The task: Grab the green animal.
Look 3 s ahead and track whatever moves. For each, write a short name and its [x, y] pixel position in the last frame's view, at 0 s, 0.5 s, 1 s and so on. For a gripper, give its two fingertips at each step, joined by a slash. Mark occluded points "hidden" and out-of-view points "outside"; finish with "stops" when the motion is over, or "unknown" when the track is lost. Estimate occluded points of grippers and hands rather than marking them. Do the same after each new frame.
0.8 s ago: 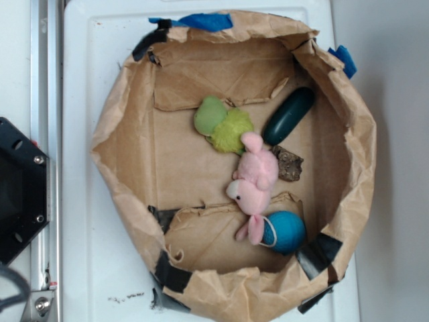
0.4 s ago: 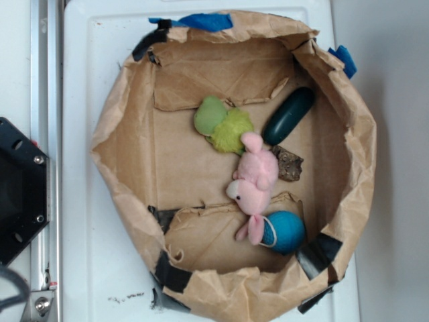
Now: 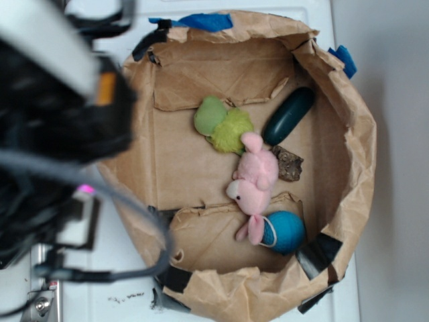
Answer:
green plush animal: [224, 125] [224, 125] [224, 125] [225, 125] [227, 125] [228, 125] [216, 131]
pink plush bunny: [254, 183] [254, 183] [254, 183] [256, 184] [258, 184] [258, 181] [245, 177]
blue ball: [284, 232] [284, 232] [284, 232] [284, 232] [284, 232] [286, 222] [284, 224]
black robot gripper: [70, 115]/[127, 124] [173, 113]/[230, 125] [201, 112]/[253, 125] [219, 115]/[267, 129] [232, 120]/[275, 134] [240, 125]/[257, 131] [224, 126]/[241, 131]

